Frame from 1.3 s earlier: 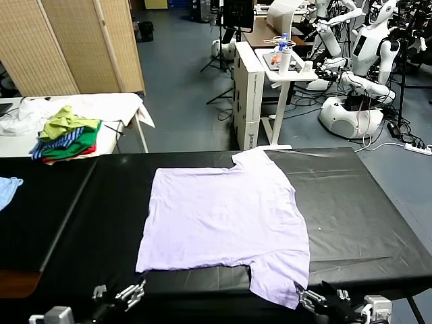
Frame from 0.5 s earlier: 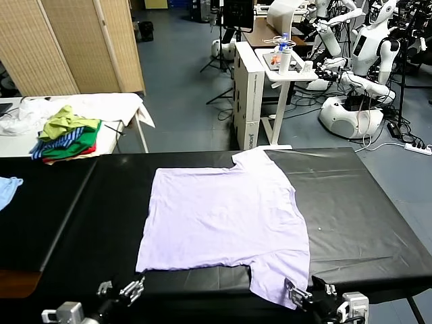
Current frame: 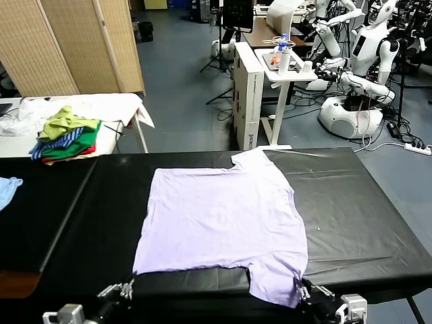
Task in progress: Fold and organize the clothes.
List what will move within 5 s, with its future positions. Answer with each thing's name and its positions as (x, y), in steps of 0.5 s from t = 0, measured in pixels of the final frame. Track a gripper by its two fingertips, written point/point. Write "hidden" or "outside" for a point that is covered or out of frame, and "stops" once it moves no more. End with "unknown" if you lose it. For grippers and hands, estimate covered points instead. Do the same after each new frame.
lavender t-shirt: (226, 222) (225, 218) (225, 215) (224, 211) (225, 210) (225, 210) (225, 210) (223, 213) (220, 221) (217, 229) (215, 232)
robot's left gripper: (137, 271)/(140, 271) (131, 277)/(134, 277) (131, 257)/(134, 257) (134, 232)/(137, 232) (141, 224)/(143, 224) (131, 230)/(148, 230) (128, 244)/(155, 243) (138, 246)/(145, 246) (133, 261)/(136, 261) (125, 277)/(127, 277) (102, 278)/(135, 276)
robot's right gripper: (299, 279)/(296, 279) (304, 289)/(301, 289) (297, 244)/(295, 244) (295, 217)/(293, 218) (291, 216)/(289, 216) (309, 226)/(284, 230) (317, 240)/(293, 243) (304, 245)/(301, 245) (305, 253)/(302, 254) (304, 267)/(300, 268) (318, 254)/(290, 262)

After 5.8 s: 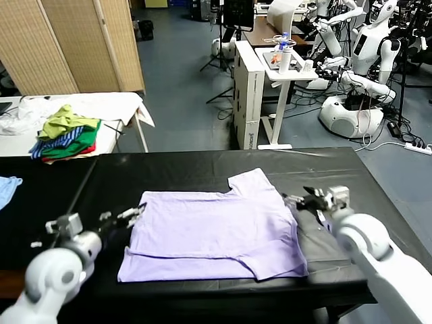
lavender t-shirt: (215, 232) (215, 232) (215, 232) (216, 232) (217, 232) (217, 232) (215, 232) (213, 235) (212, 241) (214, 247) (215, 248)
robot's left gripper: (125, 202)/(148, 199) (130, 191)/(152, 191) (133, 192)/(154, 191) (140, 195)/(156, 194) (147, 195)/(157, 195) (151, 194)/(154, 194) (144, 193)/(148, 193) (134, 197)/(137, 197) (135, 212)/(138, 212) (135, 226)/(138, 227) (132, 238)/(135, 239)
robot's right gripper: (297, 180)/(274, 185) (284, 173)/(262, 177) (282, 176)/(261, 180) (277, 178)/(260, 181) (273, 179)/(264, 180) (270, 174)/(268, 174) (275, 173)/(273, 173) (281, 183)/(279, 183) (292, 207)/(289, 208) (293, 229)/(291, 230) (292, 232)/(290, 232)

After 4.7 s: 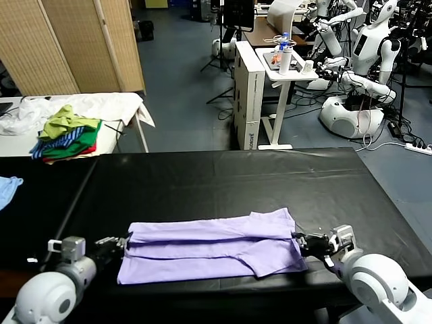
lavender t-shirt: (215, 248) (215, 248) (215, 249) (214, 250) (214, 250) (214, 250) (215, 248) (215, 248) (215, 248) (214, 248) (200, 248)
robot's left gripper: (133, 232)/(136, 232) (132, 243)/(135, 243) (124, 250)/(136, 251) (113, 235)/(140, 234) (120, 229)/(145, 227) (129, 231)/(144, 230) (143, 224)/(145, 224) (125, 226)/(148, 224) (120, 242)/(145, 236) (127, 246)/(142, 242) (122, 239)/(126, 238)
robot's right gripper: (293, 231)/(291, 232) (291, 232)/(289, 233) (296, 231)/(285, 235) (311, 211)/(285, 217) (294, 204)/(271, 207) (283, 207)/(278, 208) (286, 208)/(283, 208) (304, 203)/(279, 205) (312, 200)/(287, 202) (314, 199)/(289, 201) (313, 200)/(286, 205)

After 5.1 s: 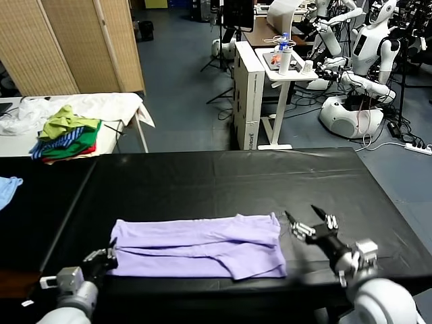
lavender t-shirt: (197, 248) (169, 248) (169, 247) (182, 245) (189, 246) (193, 246) stops
robot's left gripper: (117, 237)/(120, 236) (74, 230)/(79, 230) (114, 226)/(118, 226) (173, 226)/(177, 226) (205, 231)/(208, 230) (218, 230)/(221, 229) (219, 229)/(222, 229) (210, 228)/(235, 226) (158, 219)/(186, 221) (127, 219)/(156, 221) (121, 222)/(150, 223)
robot's right gripper: (311, 208)/(284, 214) (302, 241)/(274, 249) (305, 251)/(277, 259) (306, 261)/(278, 268) (305, 264)/(277, 272) (305, 266)/(277, 273) (302, 264)/(274, 272) (284, 256)/(257, 269) (243, 240)/(220, 261) (218, 229)/(200, 254) (209, 225)/(195, 248)

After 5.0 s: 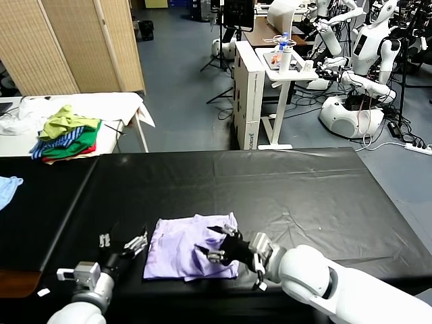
robot's left gripper: (121, 222)/(150, 223) (120, 222)/(150, 223) (120, 222)/(150, 223) (121, 223)/(151, 224) (121, 224)/(150, 225) (121, 225)/(149, 226) (121, 229)/(150, 230) (121, 232)/(149, 233) (120, 233)/(149, 234) (123, 235)/(151, 234) (141, 234)/(166, 229)
robot's right gripper: (209, 225)/(195, 248) (204, 233)/(195, 250) (205, 241)/(203, 244) (222, 253)/(221, 255) (233, 268)/(232, 271) (241, 250)/(224, 274) (245, 221)/(222, 234) (238, 218)/(219, 225) (232, 216)/(229, 217) (242, 212)/(229, 217) (269, 210)/(246, 217)

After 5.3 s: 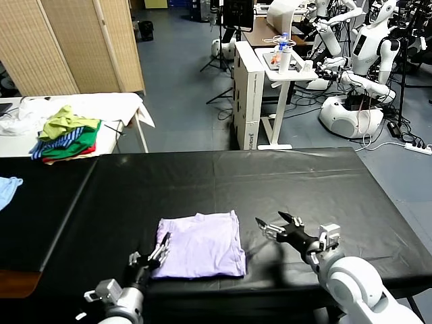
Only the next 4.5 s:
lavender t-shirt: (199, 246) (199, 246) (185, 244) (132, 242) (101, 239) (134, 237) (158, 242) (165, 245) (169, 245) (195, 244)
robot's left gripper: (147, 238)/(170, 231) (158, 239)/(167, 236) (153, 234)/(155, 233) (106, 225)/(109, 225) (55, 211)/(59, 211) (149, 214)/(152, 214) (188, 225)/(201, 224) (155, 221)/(183, 221) (138, 220)/(168, 219) (130, 219)/(160, 217)
robot's right gripper: (278, 210)/(255, 216) (281, 210)/(257, 215) (290, 211)/(266, 215) (298, 215)/(273, 219) (293, 218)/(269, 222) (299, 225)/(274, 229) (279, 231)/(256, 234) (236, 232)/(213, 237) (211, 241)/(198, 245) (230, 240)/(228, 240)

